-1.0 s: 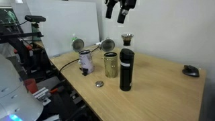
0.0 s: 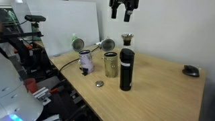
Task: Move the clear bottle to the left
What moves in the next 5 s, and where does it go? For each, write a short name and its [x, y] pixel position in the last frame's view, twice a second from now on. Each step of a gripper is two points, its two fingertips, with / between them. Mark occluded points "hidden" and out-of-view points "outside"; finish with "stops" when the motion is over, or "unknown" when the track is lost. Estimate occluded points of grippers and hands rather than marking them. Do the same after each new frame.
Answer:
clear glass bottle with dark neck: [127, 51] [127, 51] [127, 51] [127, 51] [127, 51] [127, 51] [126, 51] [126, 51] [123, 46] [120, 38] [111, 33]
gripper: [127, 22]/[115, 20] [134, 24]/[122, 23] [136, 32]/[125, 30] [138, 39]/[128, 35] [137, 43]/[127, 39] [136, 45]/[127, 40] [132, 45]/[128, 42] [129, 43]/[128, 42] [127, 41]/[125, 40] [123, 30]/[122, 29] [113, 24]/[112, 23]

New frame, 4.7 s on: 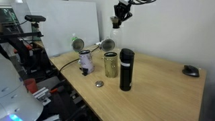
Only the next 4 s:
clear glass bottle with dark neck: [116, 34] [106, 32] [101, 38] [98, 43] [97, 46] [96, 48] stops
gripper: [120, 26]/[118, 25] [108, 24]/[106, 23] [102, 29]/[100, 28] [100, 34]/[98, 33] [98, 37]/[96, 36] [97, 37]/[95, 37] [100, 37]/[92, 34] [104, 34]/[93, 30] [108, 31]/[98, 27]

